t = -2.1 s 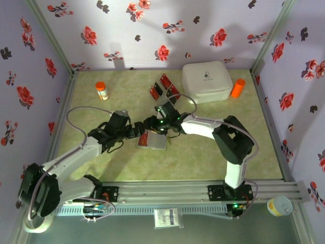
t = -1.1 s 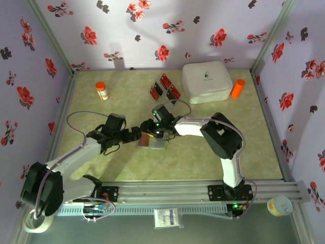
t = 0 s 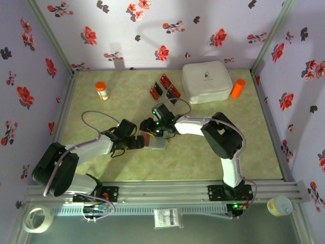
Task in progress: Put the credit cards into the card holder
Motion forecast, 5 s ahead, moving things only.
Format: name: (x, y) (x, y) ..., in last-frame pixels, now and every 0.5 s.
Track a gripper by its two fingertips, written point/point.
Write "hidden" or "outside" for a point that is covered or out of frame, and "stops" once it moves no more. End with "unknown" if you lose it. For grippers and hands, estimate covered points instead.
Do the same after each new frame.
black credit card: (171, 98) hidden (171, 98) (171, 98) (172, 98) (171, 98) (171, 98) (171, 97) (171, 95) (172, 104) (177, 119)
robot's left gripper: (123, 144)/(140, 142) (123, 144)/(140, 143) (123, 144)/(140, 143) (123, 144)/(140, 143) (123, 144)/(140, 143) (123, 144)/(140, 142) (123, 144)/(140, 142) (123, 144)/(140, 142) (123, 145)/(140, 143) (124, 141)/(141, 139) (132, 141)/(149, 140)
robot's right gripper: (141, 129)/(147, 132) (156, 100)/(163, 103) (166, 91)/(172, 91) (172, 94)/(175, 93) (172, 96)/(175, 95) (172, 95)/(173, 95) (172, 95)/(173, 95) (171, 95)/(171, 95) (171, 92)/(171, 92) (173, 100)/(174, 100) (179, 117)/(180, 117)

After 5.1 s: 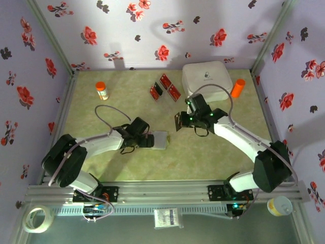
black credit card: (178, 121) (180, 126) (177, 126) (174, 126) (167, 129) (164, 134) (159, 135) (158, 134) (157, 135) (155, 136) (155, 137)
robot's left gripper: (133, 142)/(150, 141) (137, 144)/(155, 144) (140, 147)/(158, 147) (140, 144)/(158, 144) (124, 135)/(142, 133) (124, 136)/(142, 136) (124, 140)/(141, 140) stops
robot's right gripper: (181, 120)/(181, 120) (183, 125)/(183, 125) (183, 125)/(184, 125) (182, 124)/(183, 124) (171, 129)/(172, 129) (168, 134)/(168, 134) (164, 135)/(164, 135) (162, 134)/(163, 134) (161, 135)/(161, 135) (160, 136)/(160, 136) (160, 138)/(160, 138)

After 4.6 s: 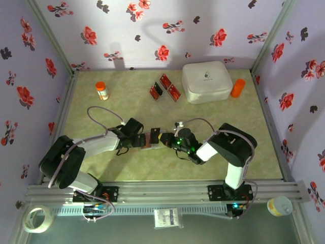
black credit card: (155, 136) (155, 138) (154, 140) (152, 140) (149, 139) (149, 140) (149, 140) (149, 140) (147, 140) stops
robot's left gripper: (124, 142)/(141, 140) (124, 142)/(141, 140) (124, 142)/(141, 140) (124, 142)/(141, 140) (123, 142)/(140, 140) (118, 142)/(136, 138) (114, 147)/(131, 143) (114, 145)/(132, 142) (115, 143)/(133, 141) stops
robot's right gripper: (160, 136)/(160, 136) (160, 139)/(160, 139) (160, 141)/(160, 141) (158, 141)/(158, 141) (151, 139)/(155, 140) (154, 134)/(160, 134) (158, 133)/(158, 133) (155, 134)/(155, 134) (150, 136)/(150, 136) (148, 136)/(149, 136) (161, 131)/(161, 131)

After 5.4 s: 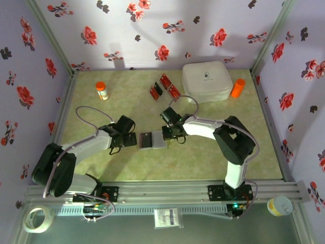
robot's left gripper: (113, 142)/(131, 140) (115, 143)/(132, 141) (116, 143)/(133, 142) (116, 143)/(134, 142) (116, 143)/(134, 142) (115, 141)/(132, 138) (114, 144)/(131, 142) (114, 144)/(132, 142) (114, 144)/(132, 142) (113, 139)/(131, 137) (119, 136)/(136, 133)
robot's right gripper: (169, 135)/(169, 135) (161, 133)/(161, 133) (154, 137)/(155, 137) (151, 138)/(151, 137) (149, 138)/(149, 138) (152, 136)/(152, 136) (149, 138)/(150, 138) (149, 141)/(150, 141) (149, 139)/(149, 139) (165, 132)/(165, 133) (167, 134)/(168, 134)

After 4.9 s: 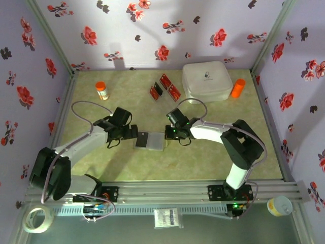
robot's left gripper: (116, 135)/(134, 132) (123, 136)/(141, 134) (125, 136)/(142, 134) (127, 137)/(144, 136) (127, 137)/(145, 135) (127, 137)/(145, 135) (131, 138)/(149, 136) (133, 141)/(150, 139) (134, 141)/(151, 140) (135, 142)/(152, 140) (136, 142)/(148, 141)
robot's right gripper: (168, 135)/(168, 135) (158, 137)/(158, 137) (164, 133)/(164, 133) (163, 129)/(166, 130) (165, 141)/(173, 141) (170, 137)/(173, 137) (163, 131)/(164, 131) (162, 132)/(163, 132) (160, 134)/(160, 134) stops

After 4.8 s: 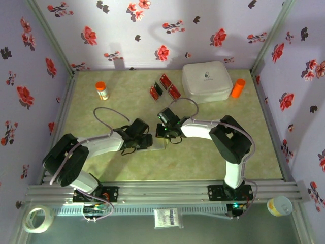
robot's left gripper: (136, 142)/(149, 141) (136, 142)/(148, 141) (136, 142)/(148, 141) (136, 142)/(148, 141) (135, 141)/(150, 140) (121, 130)/(137, 125) (115, 134)/(132, 128) (115, 136)/(131, 130) (116, 137)/(132, 131) (118, 138)/(134, 132) (119, 140)/(135, 134)
robot's right gripper: (159, 134)/(159, 134) (157, 133)/(160, 134) (156, 128)/(160, 130) (151, 128)/(155, 130) (149, 129)/(152, 131) (143, 132)/(148, 134) (137, 135)/(142, 137) (134, 129)/(140, 131) (145, 119)/(150, 121) (158, 108)/(164, 109) (169, 88)/(174, 87)

